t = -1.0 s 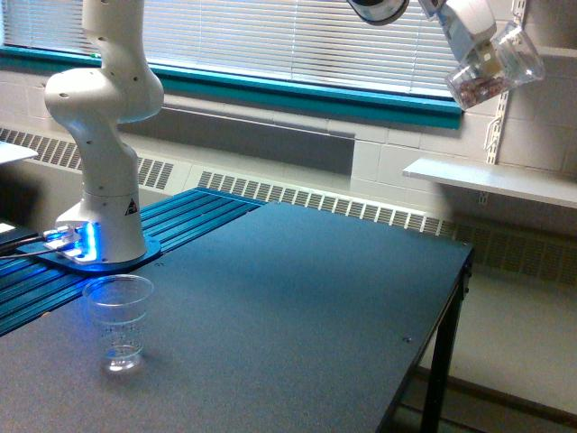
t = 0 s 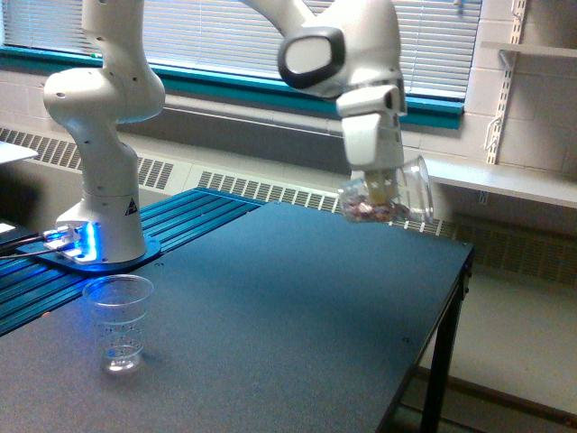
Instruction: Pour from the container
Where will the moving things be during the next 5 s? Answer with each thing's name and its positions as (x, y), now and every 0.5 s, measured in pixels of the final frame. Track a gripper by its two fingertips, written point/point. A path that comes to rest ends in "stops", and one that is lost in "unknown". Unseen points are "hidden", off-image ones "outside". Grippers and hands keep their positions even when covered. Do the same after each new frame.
clear plastic jar: (387, 192) (329, 174) (264, 175) (208, 186) (163, 208) (135, 221) (114, 225) (104, 230) (100, 242) (98, 251) (103, 251)
red wrapped candies: (371, 210) (315, 193) (248, 192) (193, 200) (153, 216) (127, 225) (105, 226) (96, 233) (94, 247) (95, 265) (105, 298)
white robot gripper: (379, 203)/(394, 195) (309, 182)/(340, 177) (238, 181)/(278, 178) (178, 192)/(221, 192) (133, 210)/(177, 211) (104, 220)/(152, 222) (81, 223)/(132, 222) (71, 229)/(124, 226) (68, 240)/(121, 235) (67, 249)/(119, 242) (71, 250)/(123, 244)

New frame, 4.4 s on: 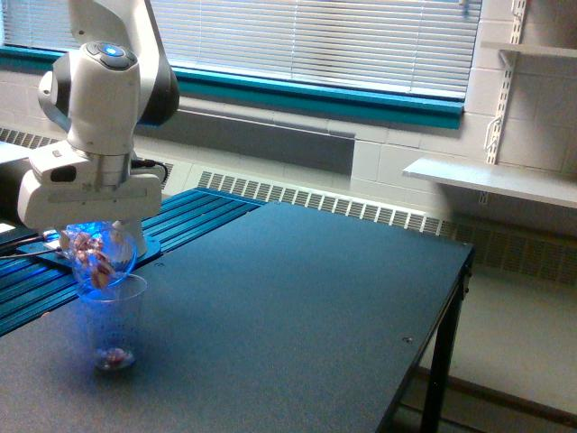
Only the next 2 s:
clear plastic jar: (97, 251) (102, 251) (106, 252) (115, 244) (121, 236)
red wrapped candies: (93, 259) (103, 291) (112, 324) (116, 339) (116, 341)
white robot gripper: (66, 249)/(118, 242) (70, 250)/(122, 243) (74, 251)/(126, 245) (81, 242)/(133, 236) (87, 232)/(138, 227)

